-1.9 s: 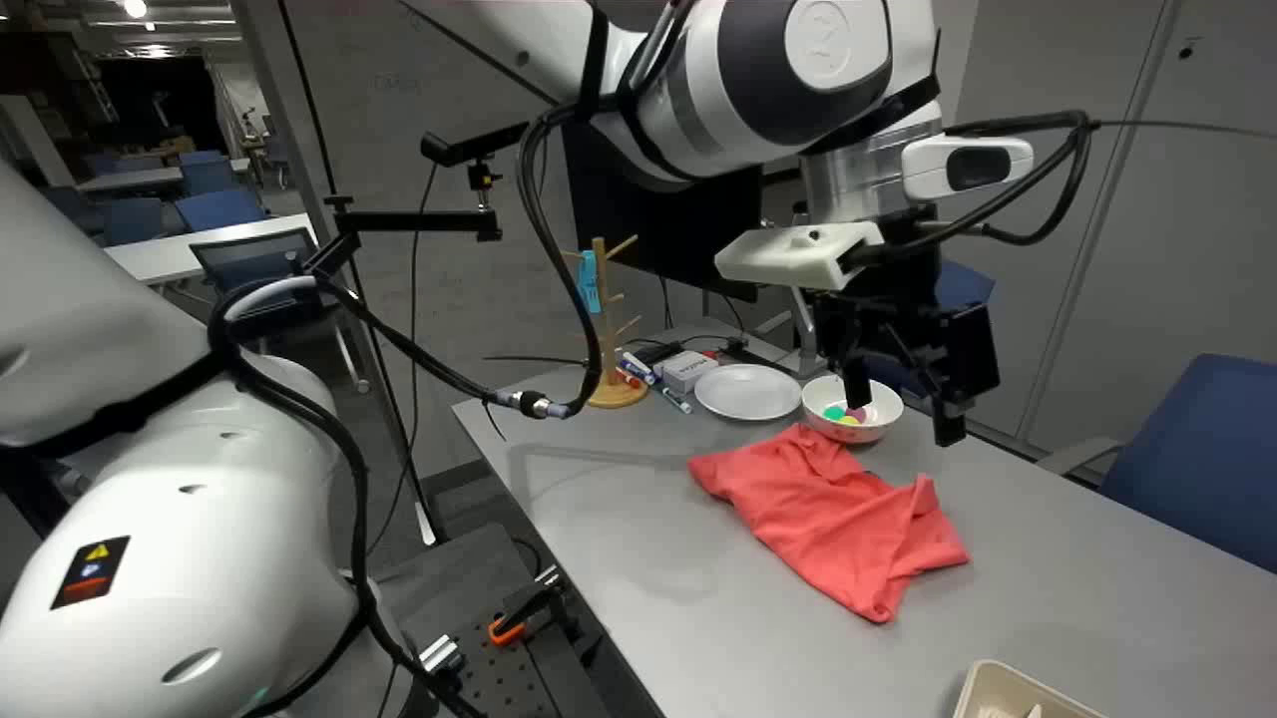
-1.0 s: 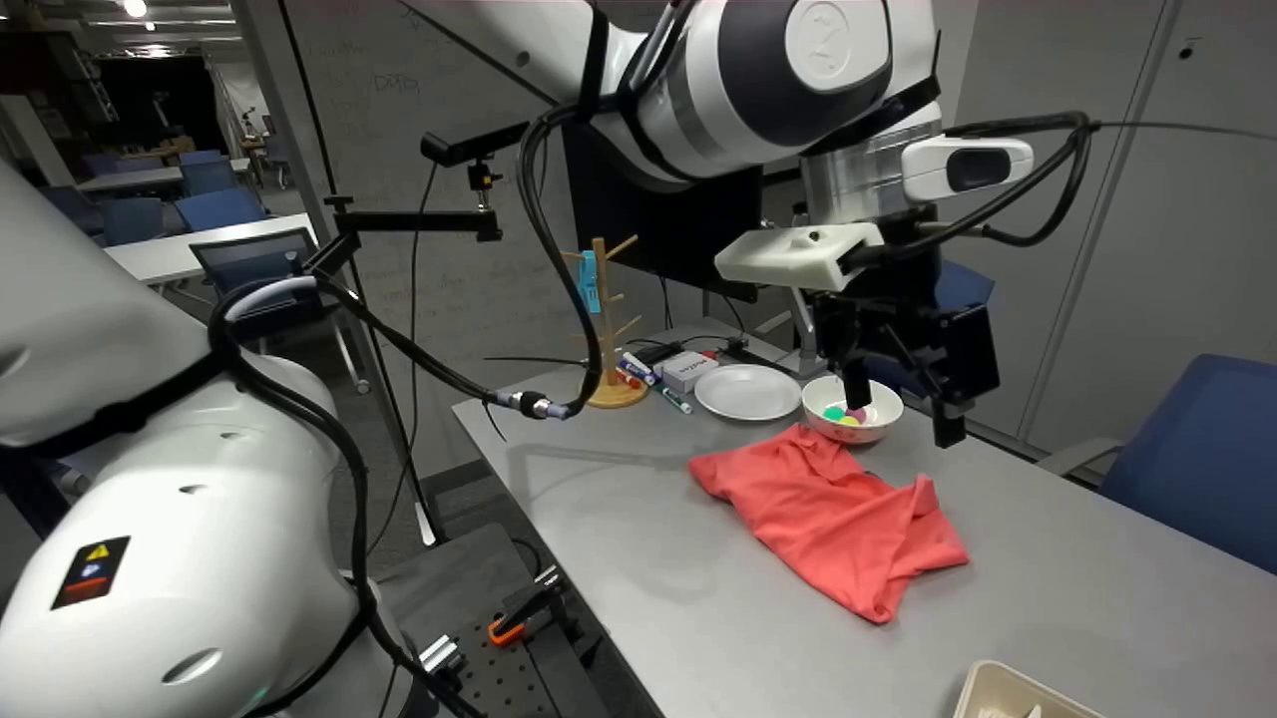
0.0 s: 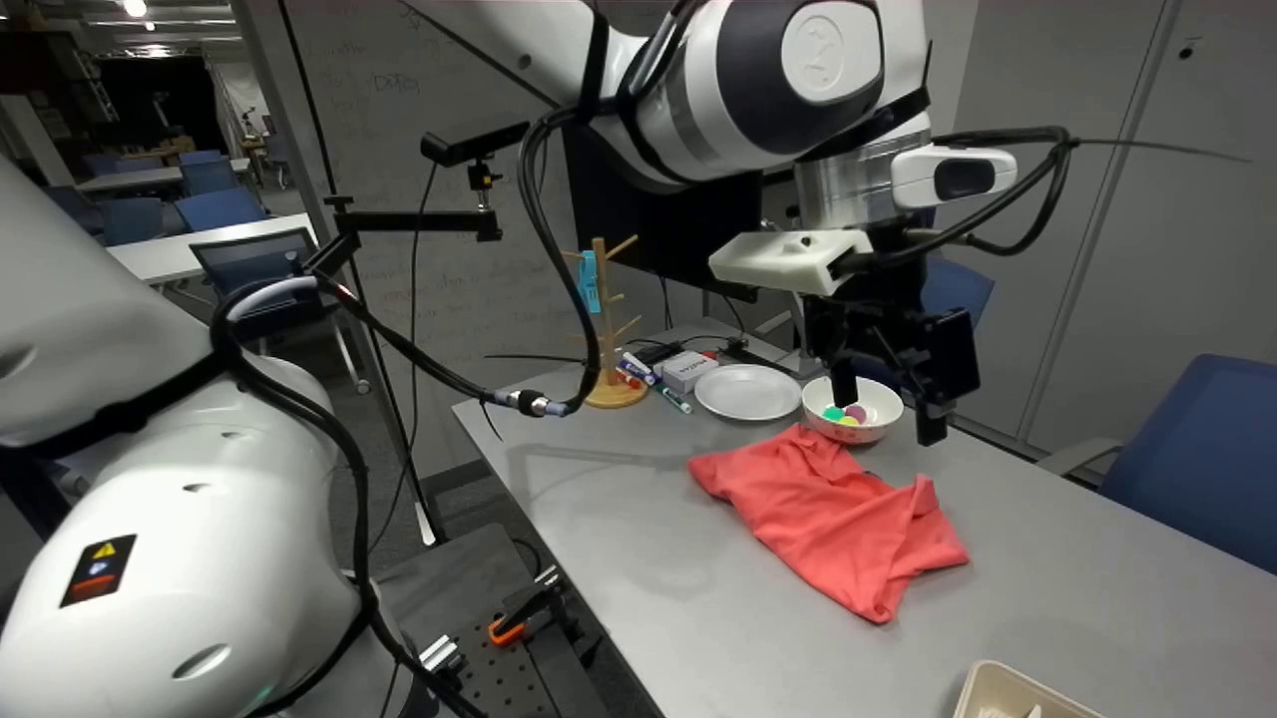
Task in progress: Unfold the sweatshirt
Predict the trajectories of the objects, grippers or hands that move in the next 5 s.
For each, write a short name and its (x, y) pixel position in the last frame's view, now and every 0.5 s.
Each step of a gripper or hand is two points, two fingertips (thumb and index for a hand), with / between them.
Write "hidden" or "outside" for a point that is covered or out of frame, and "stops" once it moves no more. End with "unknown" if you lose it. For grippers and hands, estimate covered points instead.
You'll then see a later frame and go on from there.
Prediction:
human hand: outside outside outside outside outside (76, 419)/(60, 447) (90, 443)/(92, 469) outside outside outside outside
gripper: (937, 439)/(856, 406) (851, 398)/(792, 369) (847, 378)/(792, 350) (844, 395)/(791, 366) (843, 457)/(801, 424) (890, 464)/(846, 434) (891, 468)/(848, 438) (906, 502)/(865, 470) (939, 499)/(897, 469) (950, 515)/(924, 497) (945, 489)/(944, 488)

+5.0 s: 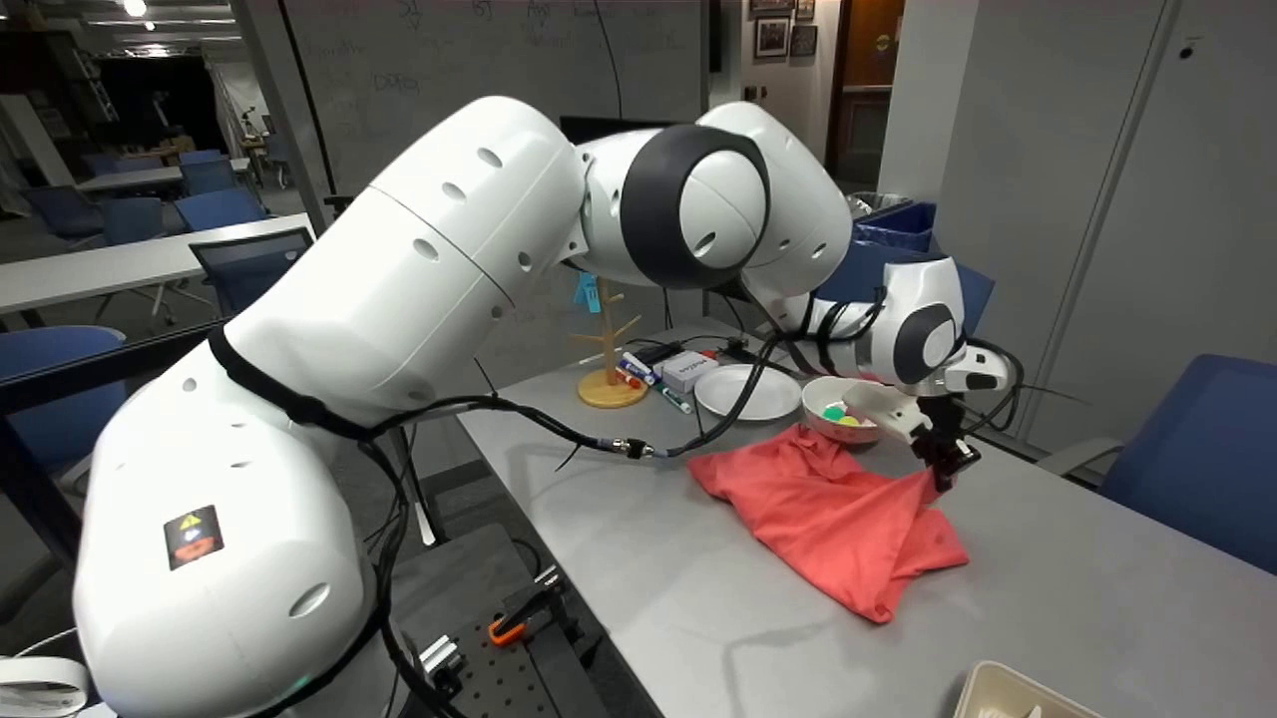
coral red sweatshirt: (834, 513) (836, 509) (826, 515) (814, 528) (777, 579) stops
gripper: (945, 489)/(944, 488) (950, 452)/(949, 452) (861, 469)/(859, 468) (739, 526)/(737, 525) (685, 564)/(658, 542) (732, 524)/(685, 488) (784, 468)/(736, 432) (788, 471)/(739, 436) (769, 458)/(718, 428) (788, 499)/(733, 471) (800, 524)/(744, 497)

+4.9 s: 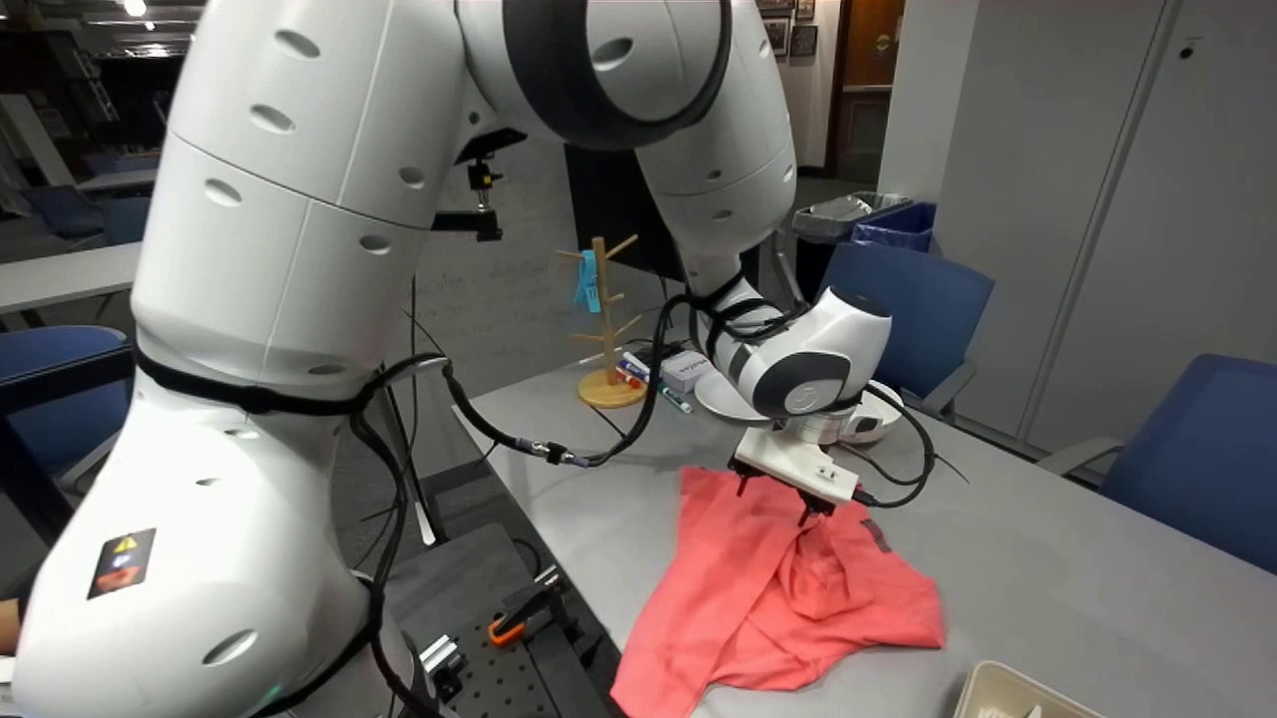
coral red sweatshirt: (772, 586) (772, 586) (772, 586) (772, 586) (772, 586) (780, 581) (782, 568) (763, 564) (734, 564) stops
human hand: outside outside outside outside outside (40, 365)/(78, 397) outside outside outside (66, 447)/(78, 469) (78, 460)/(87, 483)
gripper: (800, 523)/(744, 496) (810, 525)/(754, 500) (823, 523)/(771, 498) (816, 531)/(779, 512) (802, 523)/(797, 520) (803, 475)/(801, 474) (741, 422)/(739, 421) (672, 412)/(670, 411) (617, 397)/(599, 390) (630, 405)/(582, 386) (669, 434)/(618, 409)

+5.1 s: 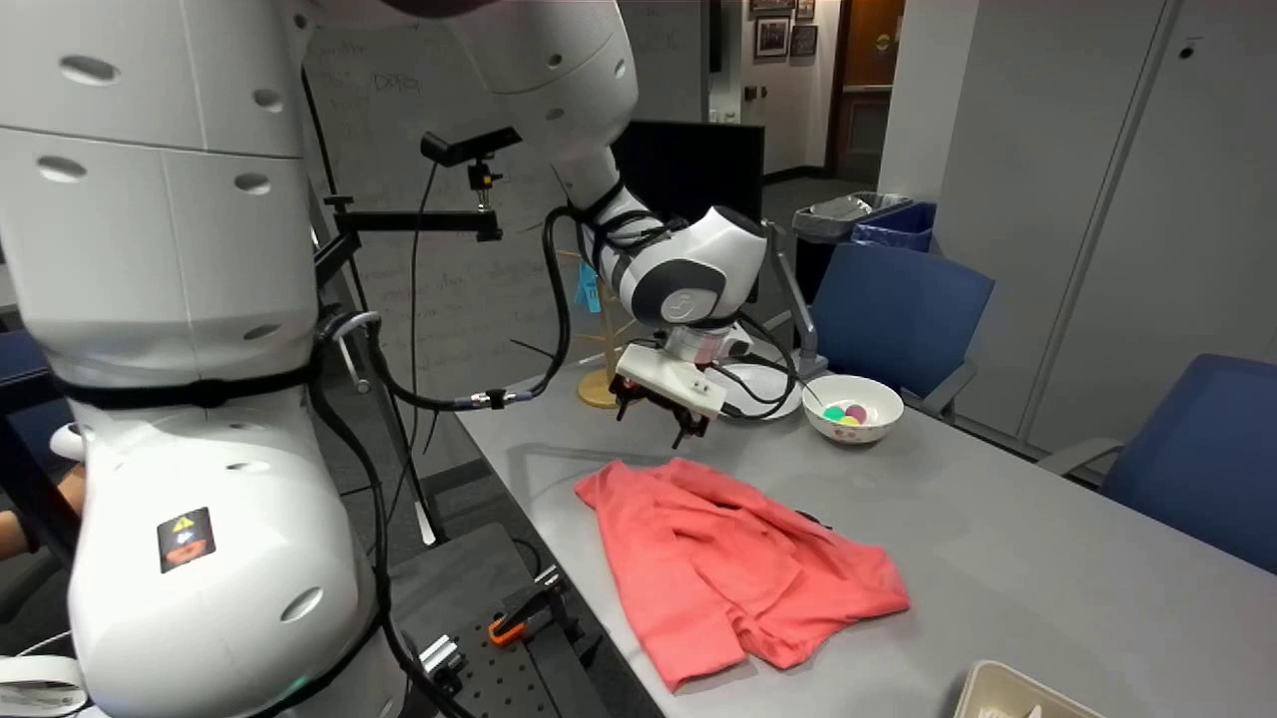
human hand: (84, 467)/(92, 491) outside outside outside outside outside outside outside outside outside (89, 441)/(89, 473)
gripper: (674, 444)/(623, 420) (706, 469)/(656, 450) (730, 504)/(678, 485) (725, 510)/(674, 488) (723, 510)/(675, 485) (749, 492)/(704, 469) (784, 464)/(741, 443) (800, 458)/(757, 438) (776, 443)/(733, 421) (734, 476)/(693, 450) (707, 473)/(664, 447)

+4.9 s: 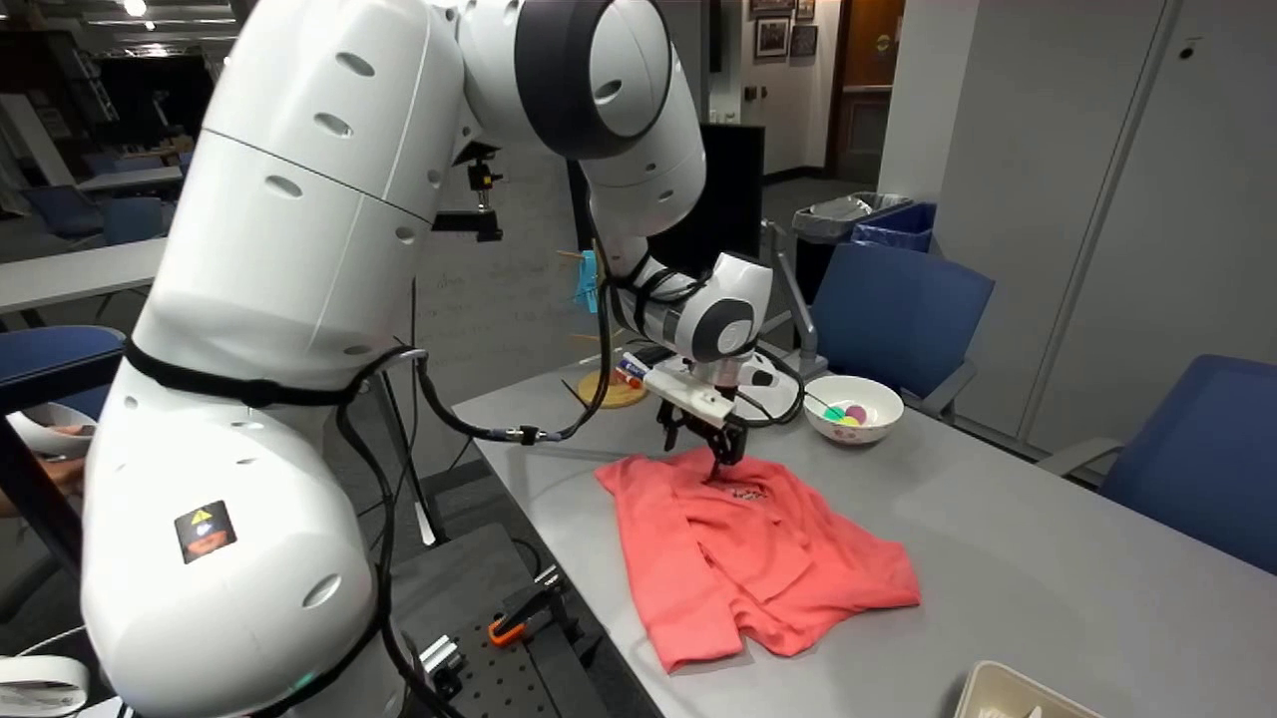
human hand: (88, 429)/(88, 465) (92, 474)/(92, 496) outside outside outside outside outside outside outside outside (48, 455)/(66, 485)
gripper: (715, 477)/(672, 451) (673, 478)/(630, 450) (668, 497)/(622, 469) (680, 499)/(633, 476) (673, 501)/(642, 488) (661, 493)/(659, 493) (634, 481)/(633, 481) (556, 479)/(552, 477) (527, 492)/(490, 477) (576, 463)/(520, 443) (651, 447)/(598, 428)

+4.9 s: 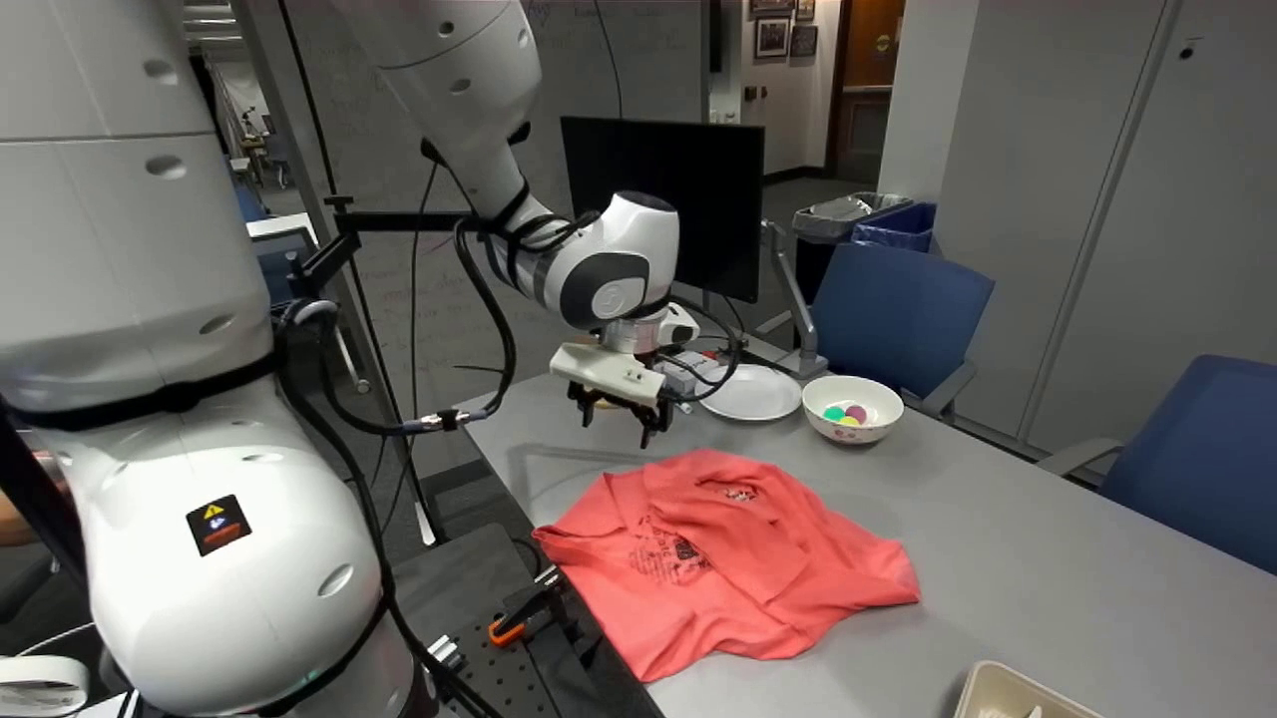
human hand: (48, 455)/(66, 485) outside outside outside outside outside outside (48, 543)/(70, 576) outside outside (40, 536)/(56, 562)
gripper: (643, 443)/(589, 424) (682, 496)/(633, 471) (703, 525)/(658, 494) (751, 530)/(704, 500) (773, 530)/(728, 497) (766, 535)/(730, 500) (760, 527)/(729, 491) (763, 534)/(734, 497) (748, 548)/(719, 511) (731, 553)/(700, 517) (718, 555)/(689, 523)

